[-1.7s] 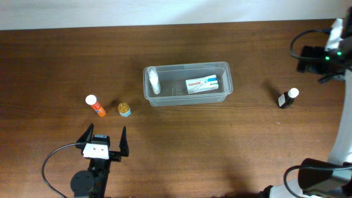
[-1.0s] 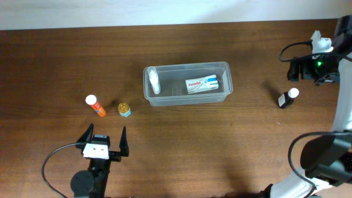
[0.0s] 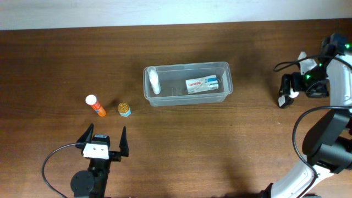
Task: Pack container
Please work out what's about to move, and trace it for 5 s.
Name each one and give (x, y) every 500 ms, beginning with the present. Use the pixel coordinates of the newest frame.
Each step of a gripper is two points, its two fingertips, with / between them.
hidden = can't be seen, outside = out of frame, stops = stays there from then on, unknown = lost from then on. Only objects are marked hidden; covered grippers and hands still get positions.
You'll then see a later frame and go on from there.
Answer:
dark bottle with white cap: (288, 98) (288, 98) (288, 98) (288, 98) (287, 98) (286, 94) (284, 77) (255, 60) (223, 65) (215, 73) (216, 76)
robot's right gripper: (280, 94)/(305, 96) (279, 96)/(304, 97) (276, 103)/(299, 104) (281, 102)/(295, 102) (285, 101)/(292, 102) (283, 100)/(287, 100) (287, 79)/(292, 79) (251, 57)/(256, 57) (220, 69)/(225, 68) (211, 75)/(217, 75) (216, 75)/(221, 75)

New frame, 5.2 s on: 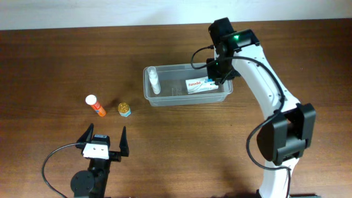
dark bottle with white cap: (216, 76) (217, 82) (217, 83) (217, 85) (217, 85) (220, 85) (223, 85) stops
robot's right gripper: (215, 78)/(221, 78) (216, 84)/(222, 84) (215, 84)/(222, 84) (214, 87)/(220, 87) (212, 84)/(219, 84) (215, 85)/(221, 85) (221, 84)/(227, 84) (220, 84)/(226, 84) (218, 85)/(226, 85) (219, 71)/(233, 71) (261, 65)/(289, 71)

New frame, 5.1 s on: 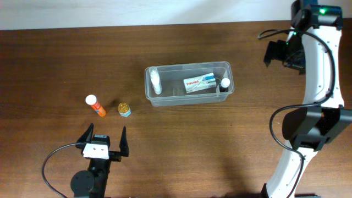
robot's left gripper: (94, 125)/(124, 128) (94, 125)/(124, 128) (94, 125)/(124, 128) (93, 125)/(123, 128) (93, 121)/(124, 125) (98, 113)/(130, 124) (105, 95)/(136, 114) (108, 85)/(136, 103) (105, 79)/(131, 89) (118, 91)/(143, 97) (114, 97)/(140, 98)
robot's right gripper: (267, 65)/(294, 73) (276, 66)/(304, 76) stops

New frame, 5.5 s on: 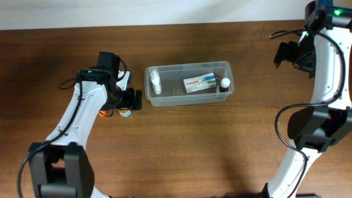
robot's left gripper: (116, 106)/(141, 105) (115, 109)/(140, 108) (116, 112)/(140, 110) (114, 110)/(138, 108) (115, 111)/(138, 110) (117, 113)/(137, 111) (120, 112)/(134, 111) (122, 112)/(132, 111) (122, 112)/(132, 111) (117, 81)/(128, 81) (126, 53)/(137, 54)

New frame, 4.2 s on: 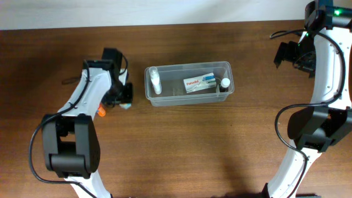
small jar with gold lid: (124, 102) hidden hidden hidden (177, 81) (180, 87) (181, 86) (181, 86) (180, 87) (179, 88) (178, 89)
robot's left gripper: (121, 104)/(131, 104) (114, 66)/(125, 65) (148, 57)/(160, 59) (167, 68)/(177, 71) (177, 81)/(187, 84) (177, 87)/(187, 90) (179, 84)/(188, 88) (178, 85)/(188, 88) (177, 84)/(186, 87) (177, 83)/(186, 87) (175, 89)/(184, 93)

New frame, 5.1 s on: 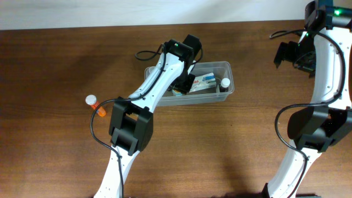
robot's left gripper: (176, 89)/(185, 92) (176, 89)/(185, 92) (175, 91)/(184, 94) (176, 91)/(184, 94) (174, 90)/(185, 94) (175, 76)/(189, 81) (155, 57)/(172, 60) (107, 55)/(132, 56) (74, 97)/(102, 88) (81, 105)/(107, 96) (88, 105)/(112, 95)

